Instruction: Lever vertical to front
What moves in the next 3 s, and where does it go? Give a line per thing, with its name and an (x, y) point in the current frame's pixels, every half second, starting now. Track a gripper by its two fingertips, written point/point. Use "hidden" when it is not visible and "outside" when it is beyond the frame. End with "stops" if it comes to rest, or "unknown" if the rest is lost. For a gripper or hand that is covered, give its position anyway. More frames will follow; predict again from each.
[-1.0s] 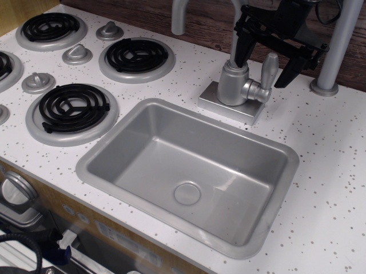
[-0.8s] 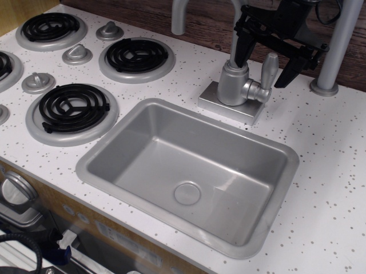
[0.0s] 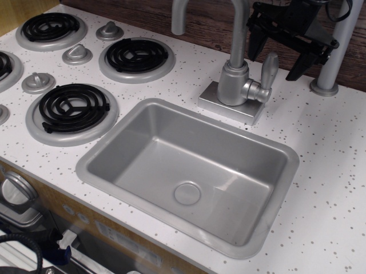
silver faucet lever: (268, 77) (268, 78) (267, 78) (264, 84) (260, 95) (257, 101) (256, 104)
black robot gripper: (252, 60)/(290, 80) (257, 59)/(290, 77) (259, 66)/(277, 76) (254, 76)/(273, 85) (245, 100)/(264, 108) (243, 108)/(262, 115) (242, 112)/(261, 119)

